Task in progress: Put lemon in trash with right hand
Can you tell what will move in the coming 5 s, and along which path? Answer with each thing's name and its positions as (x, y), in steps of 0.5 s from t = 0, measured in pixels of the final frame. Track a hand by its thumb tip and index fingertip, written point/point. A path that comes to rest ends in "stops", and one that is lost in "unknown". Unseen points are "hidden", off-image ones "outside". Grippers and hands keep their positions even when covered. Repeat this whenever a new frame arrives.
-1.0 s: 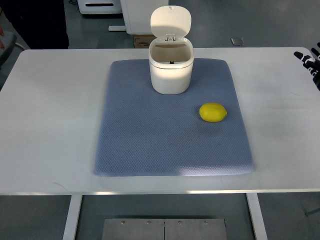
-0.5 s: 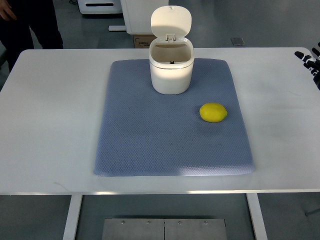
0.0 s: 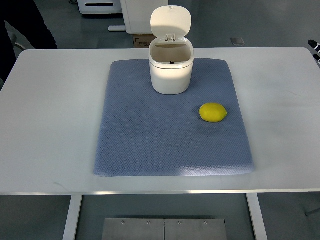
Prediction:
black and white robot hand: (309, 41)/(314, 55) (307, 38)/(318, 39) (289, 69)/(312, 41) (277, 98)/(292, 57) (256, 116)/(263, 73) (241, 120)/(244, 79) (227, 124)/(226, 84) (219, 125)/(216, 88) (213, 126)/(208, 94) (209, 124)/(204, 97) (209, 121)/(204, 99)

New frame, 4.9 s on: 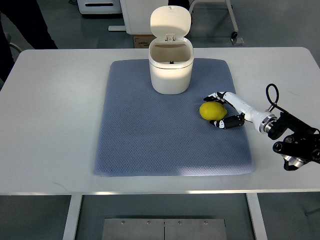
yellow lemon: (213, 111) (212, 109) (215, 103) (239, 79) (250, 58) (230, 44) (191, 34) (170, 36) (172, 42) (175, 51) hidden
black and white robot hand: (210, 122)/(204, 100) (208, 119)/(203, 98) (211, 113)/(207, 92) (233, 89)/(231, 68) (243, 68)/(243, 47) (223, 55)/(222, 32) (185, 44)/(183, 22) (164, 46)/(161, 24) (167, 52)/(164, 32) (172, 57)/(167, 30) (179, 62)/(177, 18)

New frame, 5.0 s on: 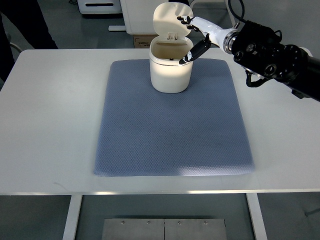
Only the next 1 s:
black and white robot hand: (179, 62)/(178, 18) (201, 59)/(200, 16) (244, 56)/(261, 21)

